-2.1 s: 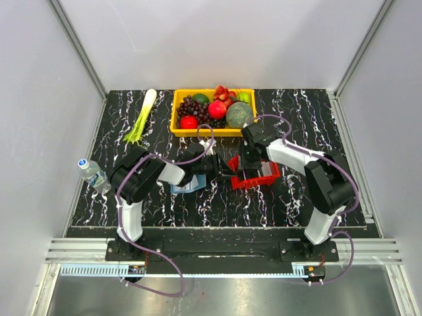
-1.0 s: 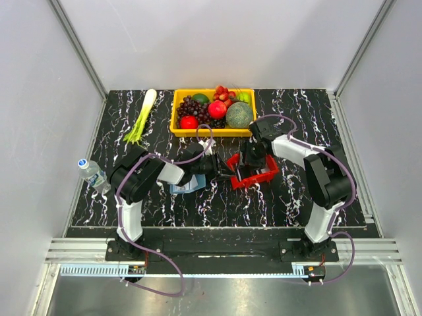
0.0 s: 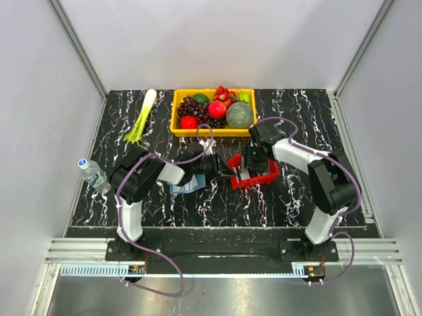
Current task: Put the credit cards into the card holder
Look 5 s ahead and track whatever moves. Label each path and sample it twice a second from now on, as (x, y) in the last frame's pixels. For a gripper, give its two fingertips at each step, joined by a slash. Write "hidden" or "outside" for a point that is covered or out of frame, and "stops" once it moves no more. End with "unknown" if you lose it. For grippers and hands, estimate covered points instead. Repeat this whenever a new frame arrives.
black credit card: (253, 171) (253, 167) (254, 163) (248, 158) (243, 156) (221, 161) (202, 170) (190, 179) (191, 179) (194, 179) (196, 179)
robot's left gripper: (233, 177)/(236, 175) (233, 176)/(236, 175) (233, 176)/(236, 175) (232, 175)/(235, 173) (228, 162)/(234, 161) (189, 155)/(198, 152) (169, 175)/(179, 170) (166, 182)/(177, 176) (167, 184)/(174, 181) (168, 163)/(179, 159) (179, 173)/(188, 169)
robot's right gripper: (241, 171)/(253, 172) (249, 169)/(249, 169) (253, 161)/(253, 161) (250, 154)/(250, 154) (246, 149)/(246, 149) (227, 153)/(227, 153) (190, 163)/(190, 163) (188, 173)/(188, 173) (191, 173)/(191, 173) (195, 173)/(195, 173) (196, 173)/(196, 173)

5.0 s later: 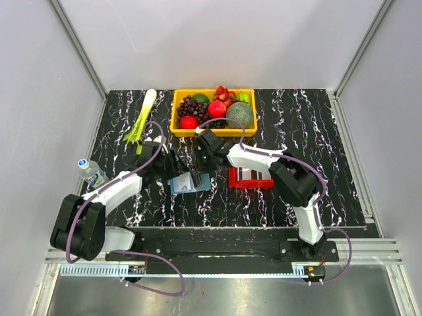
blue card holder: (191, 182) (191, 182) (191, 182) (191, 182) (191, 182) (191, 182) (191, 182) (191, 182) (195, 180) (199, 179) (202, 178)
black credit card: (196, 179) (196, 179) (196, 179) (196, 179) (196, 179) (196, 179) (196, 179) (197, 179) (202, 176) (207, 172) (211, 173)
robot's left gripper: (179, 174)/(188, 170) (176, 176)/(186, 172) (175, 178)/(185, 174) (174, 179)/(185, 175) (179, 179)/(189, 174) (180, 178)/(190, 174) (175, 180)/(186, 176) (179, 178)/(189, 173) (184, 176)/(194, 172) (188, 176)/(197, 172) (191, 177)/(199, 172)
robot's right gripper: (196, 173)/(196, 173) (196, 173)/(196, 173) (196, 173)/(196, 173) (195, 174)/(195, 174) (195, 174)/(195, 174) (196, 174)/(196, 174) (196, 174)/(196, 174) (196, 174)/(196, 174) (200, 171)/(200, 171) (206, 162)/(206, 162) (215, 165)/(215, 165)

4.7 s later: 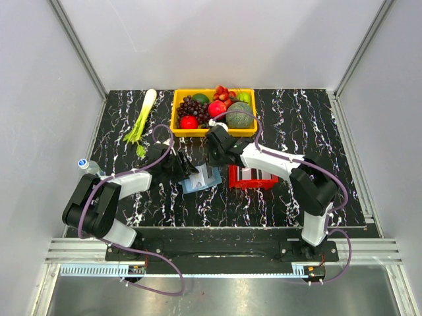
black credit card: (209, 171) (212, 173) (215, 175) (215, 175) (215, 175) (215, 175) (215, 175) (215, 173) stops
robot's left gripper: (189, 176)/(198, 172) (190, 177)/(199, 172) (188, 178)/(198, 174) (187, 178)/(197, 174) (188, 177)/(198, 173) (191, 178)/(201, 174) (195, 175)/(204, 171) (198, 173)/(207, 169) (202, 172)/(208, 170) (204, 173)/(212, 170) (205, 170)/(212, 168)
robot's right gripper: (210, 163)/(210, 163) (216, 168)/(216, 168) (216, 168)/(216, 168) (216, 169)/(216, 169) (216, 169)/(216, 169) (215, 169)/(215, 169) (215, 170)/(215, 170) (215, 169)/(215, 169) (218, 157)/(218, 157) (218, 160)/(218, 160) (217, 161)/(217, 161)

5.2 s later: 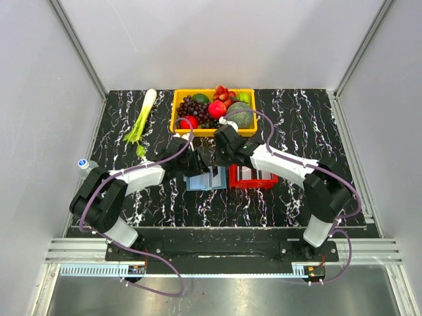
black credit card: (215, 171) (211, 176) (209, 176) (208, 176) (208, 176) (209, 176) (208, 176) (208, 176) (207, 176) (204, 177) (208, 177)
robot's left gripper: (205, 172)/(209, 171) (192, 177)/(198, 176) (188, 181)/(195, 179) (188, 181)/(194, 180) (189, 181)/(194, 179) (189, 181)/(194, 179) (189, 181)/(194, 179) (190, 180)/(194, 179) stops
robot's right gripper: (216, 162)/(216, 162) (212, 169)/(212, 169) (211, 172)/(211, 172) (209, 173)/(209, 173) (212, 172)/(212, 172) (212, 171)/(212, 171) (210, 172)/(210, 172) (211, 174)/(211, 174) (209, 174)/(209, 174) (206, 175)/(206, 175) (209, 175)/(213, 176)

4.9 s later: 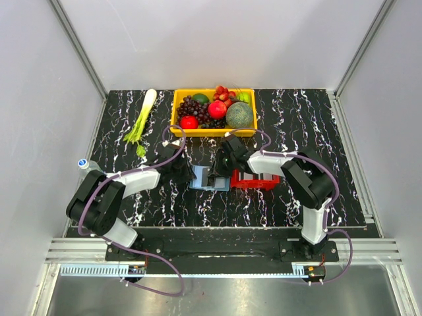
red plastic bin: (255, 172) (255, 172) (255, 172) (255, 172) (255, 172) (255, 172) (255, 172) (258, 172) (264, 172) (268, 172) (269, 171)
robot's left gripper: (192, 179)/(195, 178) (192, 179)/(195, 178) (193, 179)/(195, 178) (193, 179)/(195, 178) (193, 179)/(195, 178) (192, 179)/(195, 178) (189, 181)/(195, 179) (202, 155)/(213, 153) (221, 160)/(232, 160) (233, 172)/(244, 173) (241, 180)/(249, 180)
robot's right gripper: (209, 175)/(212, 176) (213, 176)/(216, 177) (212, 178)/(212, 178) (210, 178)/(210, 178) (206, 178)/(206, 178) (208, 172)/(211, 172) (241, 155)/(250, 156) (261, 170)/(271, 172) (268, 168)/(279, 169) (263, 171)/(276, 173) (251, 169)/(261, 172)

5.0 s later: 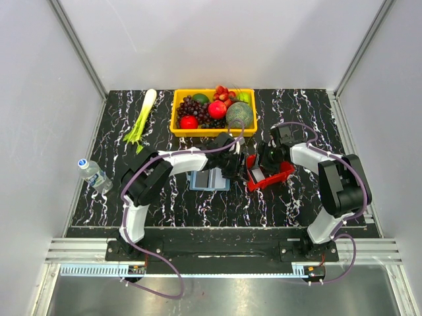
red plastic bin: (269, 171) (266, 169) (267, 169) (267, 169) (266, 170) (264, 169) (263, 169) (262, 170) (264, 172) (265, 178) (264, 180)
robot's left gripper: (241, 180)/(249, 180) (242, 183)/(248, 183) (241, 181)/(247, 181) (241, 177)/(247, 177) (241, 177)/(247, 176) (241, 177)/(247, 176) (239, 177)/(245, 176) stops
robot's right gripper: (251, 169)/(261, 172) (256, 168)/(257, 168) (257, 166)/(257, 166) (260, 168)/(260, 168) (261, 162)/(261, 162) (255, 167)/(255, 167) (245, 171)/(247, 170) (243, 172)/(247, 172) (248, 173)/(248, 173) (244, 175)/(244, 175) (244, 176)/(244, 176)

